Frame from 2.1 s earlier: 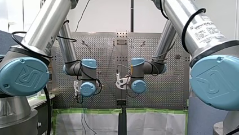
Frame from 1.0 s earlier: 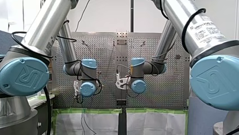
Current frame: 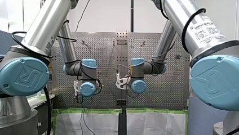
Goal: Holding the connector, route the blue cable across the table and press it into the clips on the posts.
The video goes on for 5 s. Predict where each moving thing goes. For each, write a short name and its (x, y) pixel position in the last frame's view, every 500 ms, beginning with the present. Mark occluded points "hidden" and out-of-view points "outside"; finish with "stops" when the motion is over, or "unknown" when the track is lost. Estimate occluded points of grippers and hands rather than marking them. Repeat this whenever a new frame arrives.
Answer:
thin blue cable with connector: (90, 101) (90, 102) (90, 103) (89, 103) (89, 103) (86, 99) (85, 92) (84, 88) (82, 84) (80, 81) (81, 78)
robot's left gripper: (97, 82) (97, 85) (97, 85) (97, 85) (97, 85) (89, 82) (89, 70) (87, 60) (84, 51) (79, 43) (82, 40)
robot's right gripper: (128, 80) (128, 80) (128, 81) (129, 92) (128, 94) (121, 78) (118, 64) (115, 60) (110, 53) (107, 47) (104, 44)

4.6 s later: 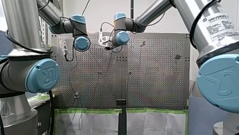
thin blue cable with connector: (79, 80) (81, 78) (82, 77) (82, 78) (82, 79) (76, 77) (71, 77) (67, 77) (66, 77) (68, 78) (68, 78)
robot's left gripper: (79, 42) (83, 40) (83, 41) (87, 42) (85, 47) (79, 46) (71, 42) (66, 43) (67, 42) (72, 43) (72, 46)
robot's right gripper: (107, 47) (103, 42) (102, 36) (99, 40) (98, 38) (100, 39) (98, 40) (99, 40) (100, 40) (103, 41) (105, 42)

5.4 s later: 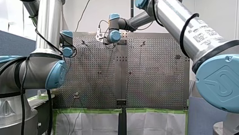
thin blue cable with connector: (69, 79) (70, 78) (71, 77) (75, 76) (77, 76) (79, 75) (80, 75) (80, 76) (78, 76) (76, 76) (76, 76)
robot's left gripper: (72, 48) (71, 48) (73, 47) (75, 45) (80, 44) (83, 41) (86, 38) (91, 39) (91, 43) (91, 43) (88, 46)

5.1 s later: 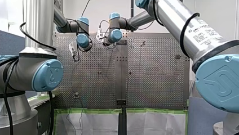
thin blue cable with connector: (76, 76) (77, 76) (78, 75) (80, 75) (81, 75) (82, 75) stops
robot's left gripper: (88, 47) (88, 53) (90, 63) (90, 64) (91, 71) (92, 71) (93, 75) (92, 73) (91, 72) (89, 73) (89, 74)
robot's right gripper: (104, 43) (104, 49) (105, 59) (108, 66) (110, 68) (110, 71) (111, 71) (113, 72) (115, 72) stops

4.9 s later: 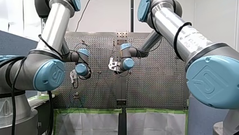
robot's left gripper: (89, 74) (91, 76) (94, 73) (98, 74) (103, 71) (107, 70) (108, 73) (108, 72) (108, 71) (108, 72) (109, 72)
robot's right gripper: (116, 71) (118, 72) (119, 73) (120, 73) (120, 73) (121, 73) stops

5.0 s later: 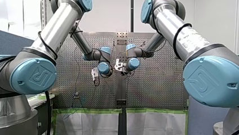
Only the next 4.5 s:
thin blue cable with connector: (86, 72) (86, 72) (86, 71) (86, 68) (86, 66) (85, 64) (85, 63) (86, 63) (88, 62) (90, 61)
robot's left gripper: (109, 72) (110, 72) (108, 71) (108, 61) (108, 51) (106, 40) (108, 45) (107, 43) stops
robot's right gripper: (122, 73) (122, 73) (122, 70) (122, 61) (122, 53) (123, 39) (124, 36) (125, 40) (127, 41) (130, 42)

